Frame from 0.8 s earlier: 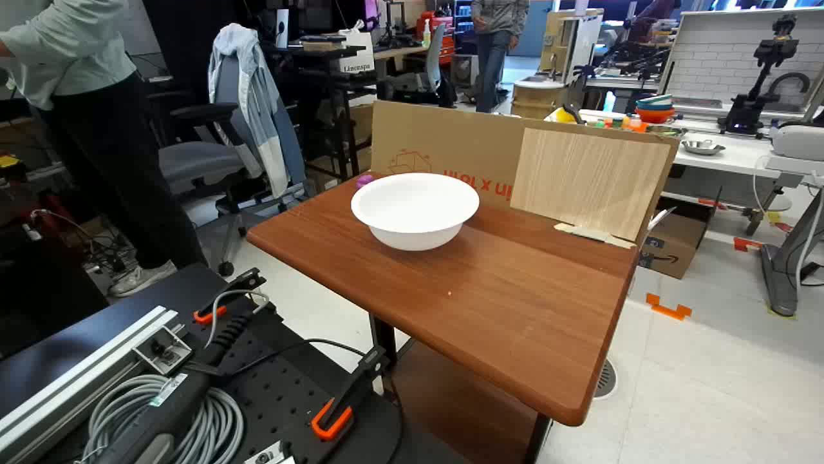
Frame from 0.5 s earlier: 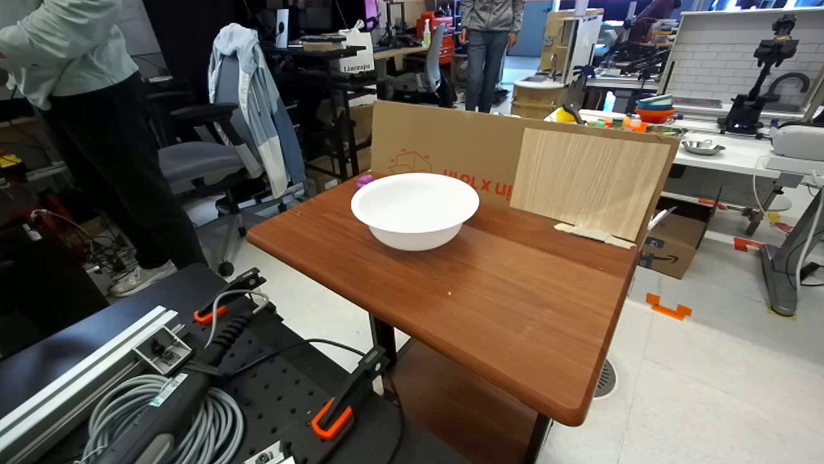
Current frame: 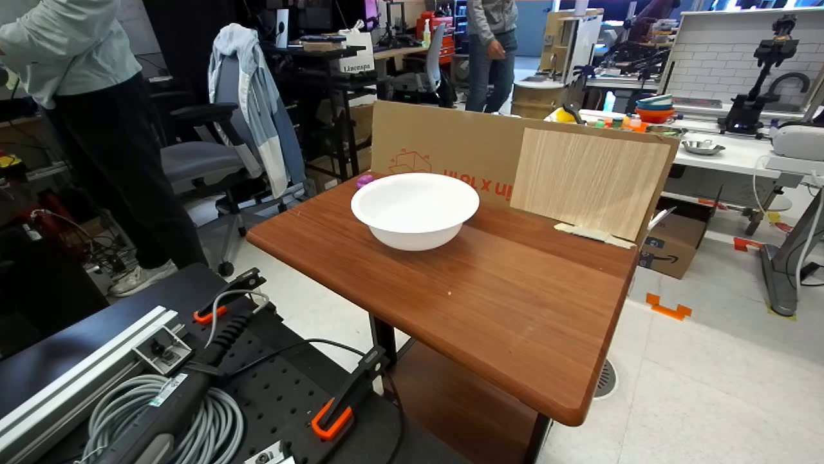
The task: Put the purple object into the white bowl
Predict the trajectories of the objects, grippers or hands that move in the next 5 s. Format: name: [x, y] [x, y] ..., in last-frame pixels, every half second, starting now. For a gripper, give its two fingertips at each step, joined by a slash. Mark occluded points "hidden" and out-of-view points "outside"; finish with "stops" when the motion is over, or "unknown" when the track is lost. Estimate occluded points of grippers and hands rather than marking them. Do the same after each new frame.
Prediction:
gripper: outside outside/[196, 1] outside/[220, 3] [355, 66]/[284, 73] [372, 104]/[307, 99] [373, 106]/[313, 100] [384, 104]/[332, 104] [386, 139]/[340, 141] [404, 154]/[362, 159] [396, 162]/[356, 167] [404, 174]/[364, 179]

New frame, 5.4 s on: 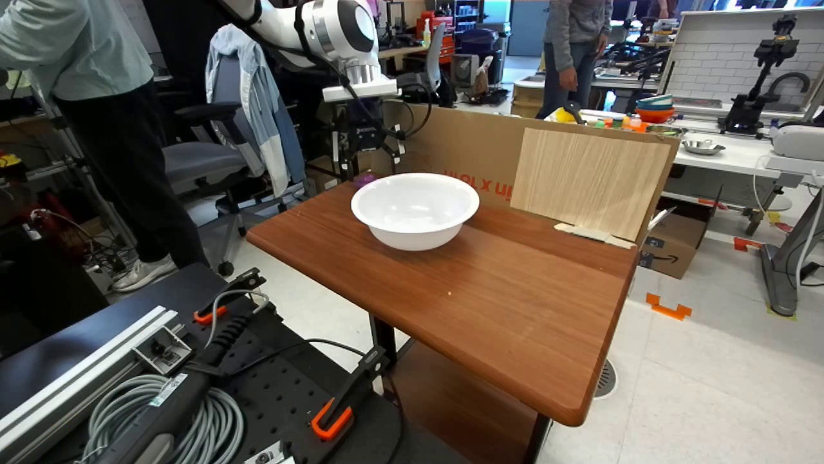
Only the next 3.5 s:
purple toy: [364, 184] [364, 184] [379, 181] [388, 137] [390, 121] [394, 149] [396, 173] [403, 201]
gripper: [395, 176]/[355, 181] [381, 183]/[358, 186] [394, 186]/[374, 188] [401, 140]/[381, 142] [409, 97]/[387, 100] [417, 151]/[394, 148] [406, 176]/[383, 172] [416, 199]/[392, 192]

